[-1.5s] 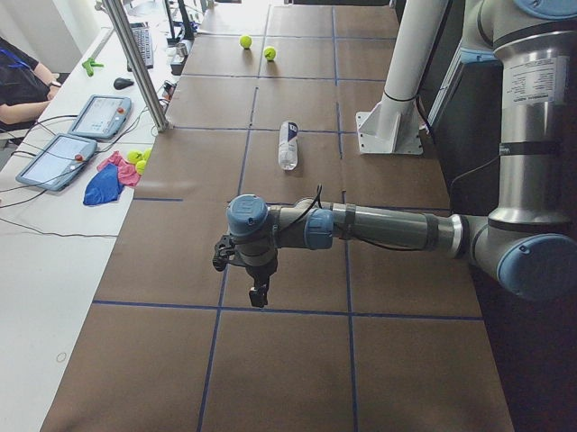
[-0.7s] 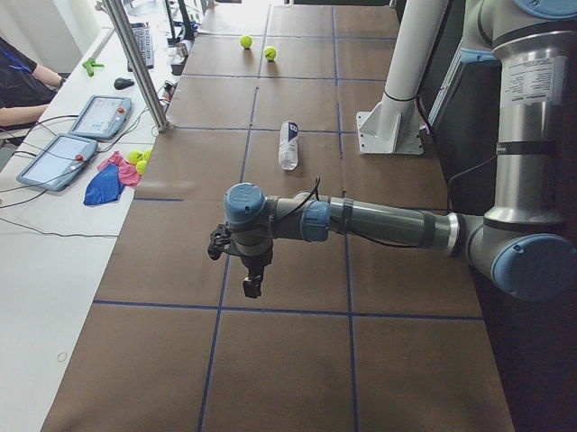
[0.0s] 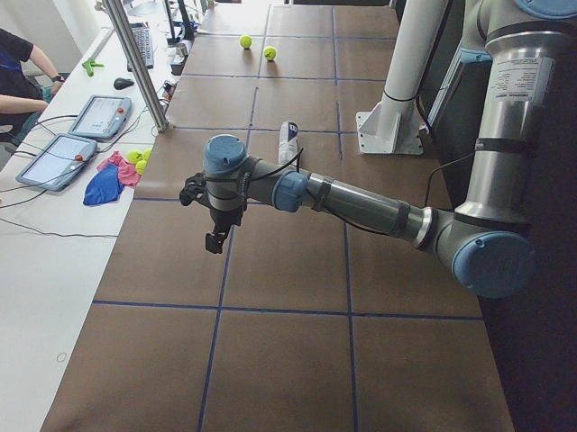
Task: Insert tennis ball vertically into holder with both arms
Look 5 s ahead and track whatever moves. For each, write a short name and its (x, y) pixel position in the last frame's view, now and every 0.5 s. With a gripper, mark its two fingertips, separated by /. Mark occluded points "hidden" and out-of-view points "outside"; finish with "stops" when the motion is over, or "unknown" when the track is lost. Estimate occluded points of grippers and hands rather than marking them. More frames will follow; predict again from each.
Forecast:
robot's left gripper: (220, 252)/(237, 227) (211, 203)/(234, 186) (223, 144)/(248, 136) (248, 121)/(271, 118) (269, 117)/(290, 117) (274, 117)/(294, 118) (277, 126)/(296, 128) (278, 132)/(298, 134) stops

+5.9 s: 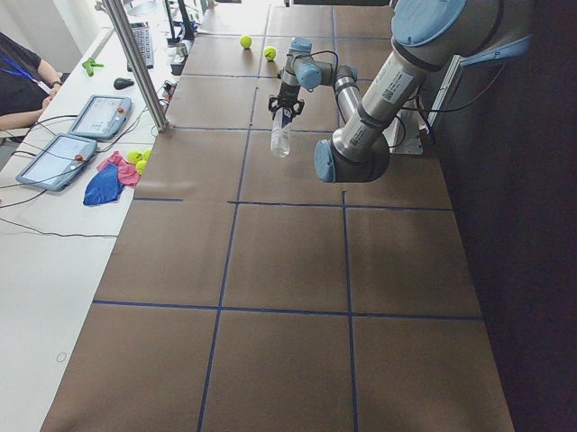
clear tennis ball can: (281, 131) (276, 111) (271, 91) (266, 81) (263, 92) (260, 103) (259, 108) stops
robot's left gripper: (274, 123)/(290, 125) (263, 93)/(279, 94) (255, 65)/(271, 62) (254, 58)/(270, 53) (244, 76)/(261, 70) (247, 93)/(262, 86) (248, 97)/(264, 90) stops
robot's right gripper: (287, 11)/(285, 4) (287, 11)/(285, 4) (287, 11)/(285, 5) (287, 11)/(285, 5) (287, 11)/(285, 5) (287, 11)/(285, 4) (287, 11)/(285, 5) (285, 11)/(283, 5) (277, 19)/(273, 12) (266, 37)/(261, 30) (265, 53)/(261, 45)

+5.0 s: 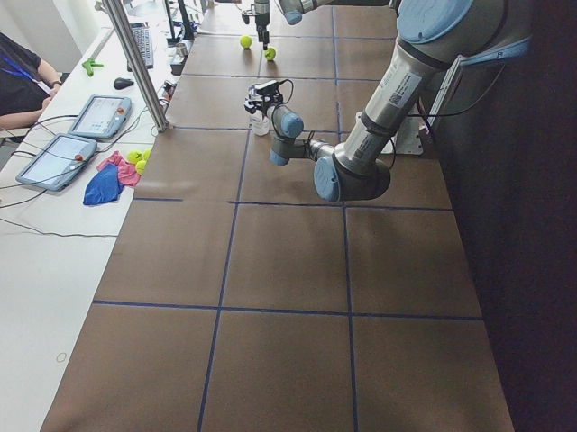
yellow tennis ball: (270, 53) (270, 53) (270, 53) (267, 52) (263, 51) (258, 50) (257, 61) (256, 72) (256, 88) (258, 107) (260, 125)
robot's right gripper: (265, 53)/(261, 46) (270, 60)/(265, 52) (272, 63)/(267, 55) (269, 63)/(265, 57) (262, 58)/(259, 52) (258, 61)/(258, 55) (258, 72)/(261, 66) (252, 85)/(256, 78) stops

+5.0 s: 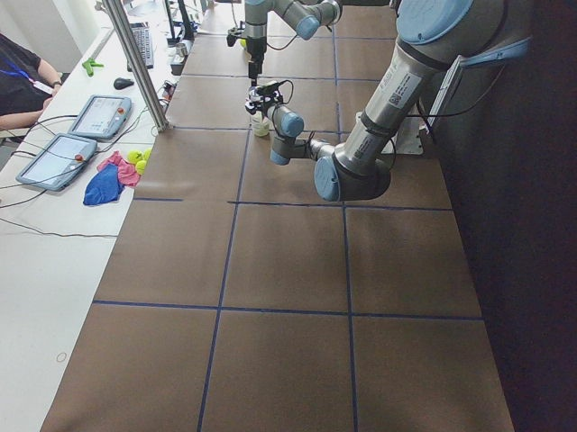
robot's right gripper: (255, 89)/(259, 77) (249, 75)/(250, 64) (241, 50)/(238, 40) (242, 39)/(236, 31) (250, 41)/(243, 33) (251, 45)/(244, 36) (252, 49)/(245, 40) (251, 50)/(246, 44) (241, 48)/(237, 42) (242, 44)/(240, 39) (255, 53)/(255, 48)

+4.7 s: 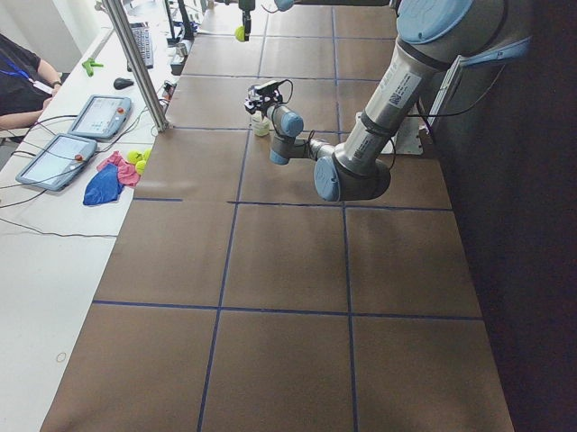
yellow tennis ball: (243, 33) (255, 50) (257, 62) (259, 74) (259, 97) (260, 112) stops
robot's left gripper: (248, 101)/(264, 93) (248, 100)/(264, 93) (248, 100)/(264, 93) (248, 100)/(264, 93) (248, 100)/(264, 93) (248, 99)/(264, 92) (247, 90)/(266, 82) (239, 77)/(258, 70) (216, 91)/(236, 83) (188, 114)/(211, 108) (166, 143)/(190, 134)
robot's right gripper: (248, 45)/(246, 40) (259, 62)/(260, 56) (262, 77)/(264, 70) (263, 86)/(266, 78) (263, 88)/(266, 77) (262, 86)/(264, 74) (252, 72)/(253, 61) (244, 53)/(242, 43) (247, 28)/(242, 20) (261, 9)/(254, 2) (283, 1)/outside

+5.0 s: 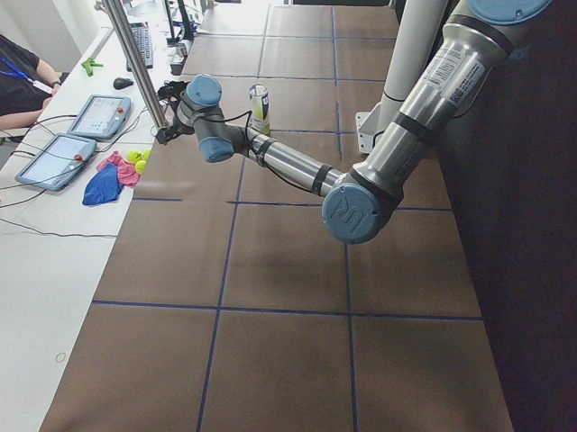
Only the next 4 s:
robot's left gripper: (166, 145)/(189, 135) (164, 189)/(183, 169) (181, 243)/(198, 219) (223, 297)/(234, 267) (251, 316)/(260, 284) (255, 318)/(264, 286) stops

